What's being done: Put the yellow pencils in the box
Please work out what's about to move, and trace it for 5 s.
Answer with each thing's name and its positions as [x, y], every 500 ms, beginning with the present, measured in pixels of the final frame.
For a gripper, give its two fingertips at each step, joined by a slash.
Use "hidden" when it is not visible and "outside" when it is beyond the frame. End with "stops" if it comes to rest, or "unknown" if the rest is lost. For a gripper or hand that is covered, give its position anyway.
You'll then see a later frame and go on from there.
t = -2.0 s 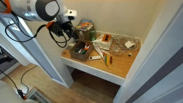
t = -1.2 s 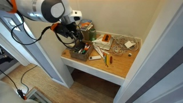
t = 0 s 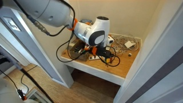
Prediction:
gripper: [105, 60]/[96, 58] [109, 61]/[99, 59] [110, 61]/[101, 59] [112, 63]/[103, 62] [111, 65]/[106, 64] [111, 65]/[106, 65] [111, 65]/[107, 65] [110, 66]/[107, 65] [110, 67]/[107, 66] [112, 68]/[108, 67] [113, 68]/[109, 67]

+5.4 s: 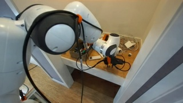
yellow pencil: [109, 61] [109, 61] [109, 61] [109, 61] [108, 61] [108, 61] [108, 57] [100, 50] [87, 45] [86, 46] [83, 47]
yellow pencil: [110, 61] [110, 61] [110, 61] [109, 61] [109, 61] [109, 61] [109, 57] [100, 50] [88, 45] [86, 46] [84, 47]
gripper: [112, 67]/[108, 67] [112, 65]/[108, 65] [111, 65]/[107, 65] [111, 66]/[107, 65] [109, 65]/[108, 65] [109, 65]/[108, 65] [109, 61]/[109, 61] [99, 53]/[98, 53] [86, 47]/[86, 47] [86, 48]/[86, 48] [83, 48]/[82, 47]

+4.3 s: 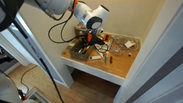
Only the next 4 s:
yellow pencil: [86, 45] [84, 46] [82, 47] [82, 49] stops
yellow pencil: [87, 45] [85, 47] [83, 48] [82, 49] stops
gripper: [86, 48]/[86, 47] [84, 48]/[83, 47] [82, 48]/[81, 48] [82, 51]/[82, 50] [83, 52]/[82, 52] [84, 53]/[82, 51] [87, 52]/[80, 49] [91, 46]/[82, 44] [99, 44]/[88, 43]

